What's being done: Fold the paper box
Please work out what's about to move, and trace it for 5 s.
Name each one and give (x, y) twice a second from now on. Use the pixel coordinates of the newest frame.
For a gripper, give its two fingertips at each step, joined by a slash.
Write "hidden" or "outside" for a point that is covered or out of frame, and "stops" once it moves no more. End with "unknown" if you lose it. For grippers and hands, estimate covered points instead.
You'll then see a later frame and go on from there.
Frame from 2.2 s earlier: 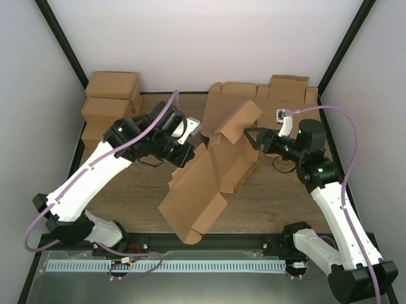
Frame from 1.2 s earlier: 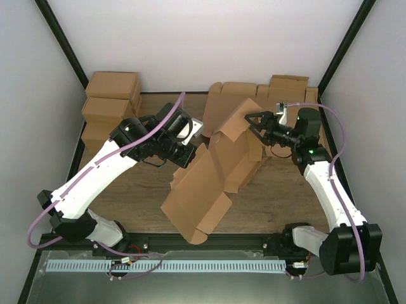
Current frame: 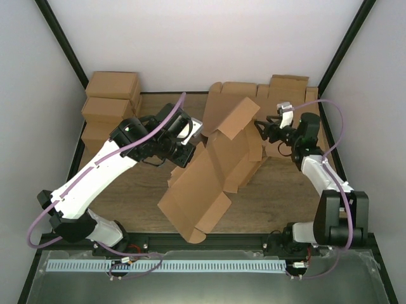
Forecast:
partly folded cardboard box: (213, 173) (213, 173) (210, 171) (205, 165) (200, 166) (193, 170) (183, 170) (176, 162) (175, 164) (173, 171) (171, 178)
robot's left gripper: (190, 153)/(191, 154) (190, 153)/(191, 154) (190, 152)/(190, 152) (185, 142)/(185, 142) (189, 133)/(190, 133) (177, 142)/(191, 147) (155, 116)/(179, 119) (153, 112)/(176, 114) (158, 138)/(163, 138) (171, 144)/(177, 142) (173, 145)/(179, 135)
robot's right gripper: (255, 122)/(267, 117) (252, 117)/(260, 111) (247, 119)/(249, 117) (248, 130)/(248, 130) (243, 148)/(243, 148) (244, 152)/(244, 152) (243, 153)/(243, 153) (242, 153)/(243, 153) (242, 154)/(242, 154) (239, 156)/(240, 155) (236, 156)/(237, 155)

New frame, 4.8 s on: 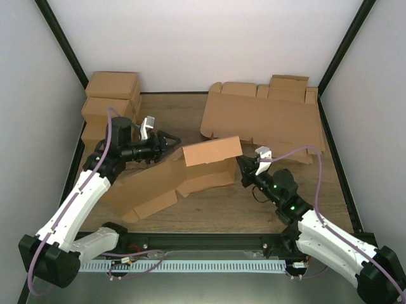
robot's left gripper: (174, 148)/(180, 140) (173, 141)/(178, 130) (171, 140)/(178, 130) (171, 140)/(178, 130) (171, 141)/(178, 131) (170, 141)/(178, 131) (159, 125)/(175, 120) (143, 138)/(163, 145) (143, 147)/(159, 160) (140, 154)/(151, 166) (150, 162)/(152, 165)
robot's right gripper: (237, 157)/(238, 156) (232, 156)/(239, 153) (231, 165)/(246, 156) (233, 147)/(252, 139) (219, 123)/(239, 127) (221, 138)/(237, 143) (220, 137)/(236, 143) (218, 137)/(233, 142) stops

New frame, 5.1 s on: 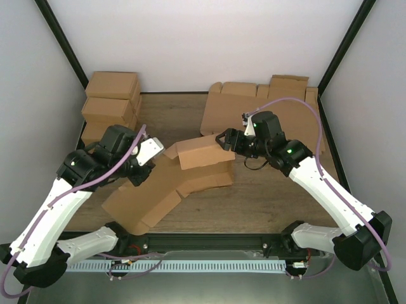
partly folded cardboard box: (171, 181) (178, 179) (181, 178) (184, 177) (187, 177) (190, 175) (195, 175) (195, 174) (194, 173) (193, 170) (193, 168)
robot's left gripper: (151, 162)/(154, 165) (162, 162)/(162, 162) (167, 158)/(168, 158) (173, 153)/(174, 153) (179, 151)/(180, 151) (180, 149)/(181, 150) (184, 148)/(184, 148) (182, 146)/(182, 146) (178, 145)/(179, 146) stops
robot's right gripper: (217, 138)/(232, 143) (218, 137)/(233, 143) (220, 137)/(234, 142) (223, 137)/(239, 140) (223, 136)/(240, 136) (225, 137)/(244, 126) (221, 137)/(236, 118) (229, 125)/(242, 102) (232, 133)/(237, 110) (239, 104)/(252, 82) (248, 102)/(266, 101)

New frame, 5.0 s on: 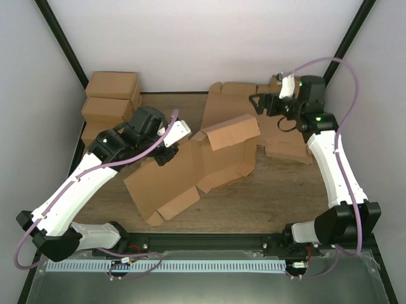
partly folded cardboard box: (193, 168) (194, 165) (196, 163) (197, 160) (198, 159) (199, 158) (198, 159) (195, 161) stops
robot's left gripper: (176, 143)/(177, 144) (179, 143)/(180, 143) (183, 142)/(183, 143) (182, 142)/(183, 143) (188, 135)/(189, 135) (189, 134)/(189, 134) (187, 133)/(188, 134) (184, 135)/(184, 135) (180, 135)/(181, 135) (182, 136)/(182, 136) (182, 139)/(187, 143)
robot's right gripper: (250, 97)/(269, 95) (240, 116)/(253, 119) (249, 113)/(268, 117) (243, 123)/(258, 129) (241, 125)/(253, 133) (237, 129)/(251, 136) (236, 132)/(249, 134) (234, 134)/(247, 131) (233, 137)/(244, 136) (235, 138)/(246, 139) (234, 140)/(246, 139)

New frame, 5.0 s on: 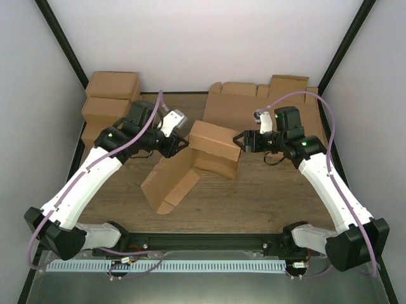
partly folded cardboard box: (192, 162) (190, 162) (190, 162) (190, 162) (190, 162) (191, 162) (192, 161) (192, 161) (192, 162) (195, 163) (202, 171)
robot's left gripper: (182, 139)/(188, 144) (177, 132)/(194, 146) (184, 123)/(200, 145) (206, 133)/(210, 158) (209, 129)/(211, 147) (213, 132)/(214, 139) (214, 131)/(214, 133) (213, 132)/(214, 135) (214, 133)/(214, 138) (216, 132)/(216, 132) (216, 120)/(216, 121)
robot's right gripper: (234, 140)/(245, 139) (231, 139)/(243, 139) (231, 138)/(242, 138) (230, 138)/(242, 137) (230, 138)/(241, 137) (230, 138)/(241, 137) (230, 135)/(241, 135) (233, 134)/(246, 133) (232, 134)/(245, 134) (233, 133)/(246, 133) (255, 115)/(270, 115)

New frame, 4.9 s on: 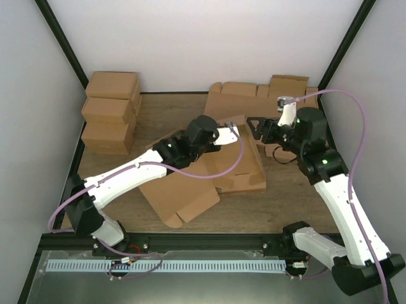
partly folded cardboard box: (203, 170) (200, 176) (194, 187) (189, 197) (187, 200) (186, 202) (186, 203) (186, 203) (185, 203) (188, 203) (191, 201)
robot's left gripper: (217, 124)/(218, 125) (192, 114)/(193, 114) (182, 148)/(182, 148) (174, 157)/(174, 157) (172, 161)/(172, 161) (172, 163)/(173, 163) (172, 163)/(173, 163) (171, 162)/(173, 163) (173, 160)/(181, 164) (173, 144)/(195, 153) (147, 140)/(172, 141)
robot's right gripper: (249, 119)/(264, 119) (256, 114)/(272, 115) (248, 143)/(265, 145) (229, 173)/(237, 174) (211, 190)/(211, 190) (214, 196)/(214, 196) (215, 199)/(215, 199) (215, 198)/(215, 198) (217, 199)/(217, 199) (214, 191)/(216, 190) (199, 156)/(209, 149)

